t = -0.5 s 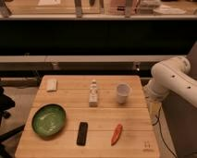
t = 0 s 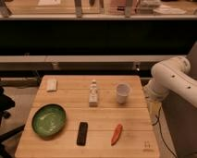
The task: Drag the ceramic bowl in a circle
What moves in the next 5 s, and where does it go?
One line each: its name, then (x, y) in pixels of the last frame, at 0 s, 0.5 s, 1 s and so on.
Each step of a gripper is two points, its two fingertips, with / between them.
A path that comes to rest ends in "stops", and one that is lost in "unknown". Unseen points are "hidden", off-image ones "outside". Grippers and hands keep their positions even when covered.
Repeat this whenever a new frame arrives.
robot's right gripper: (152, 114)/(146, 92) (152, 114)/(146, 92) (152, 114)/(146, 92) (152, 114)/(146, 92) (141, 112)/(134, 89) (137, 110)/(129, 88) (126, 108)/(116, 87) (122, 106)/(111, 86) (117, 104)/(103, 86) (109, 103)/(94, 87) (104, 103)/(87, 89)

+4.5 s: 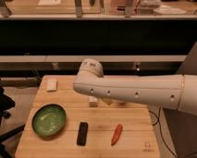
robot's right gripper: (109, 103)/(94, 87) (104, 103)/(87, 89) (99, 105)/(80, 93) (96, 107)/(76, 97) (94, 108)/(74, 99) (90, 107)/(75, 101) (84, 106)/(79, 104) (83, 106)/(77, 105) (81, 106)/(75, 105) (82, 107)/(73, 105) (80, 107)/(72, 106)

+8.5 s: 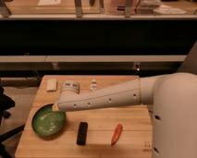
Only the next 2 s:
robot's right gripper: (78, 108)/(56, 111) (72, 114)/(51, 117) (72, 120)/(52, 119) stops

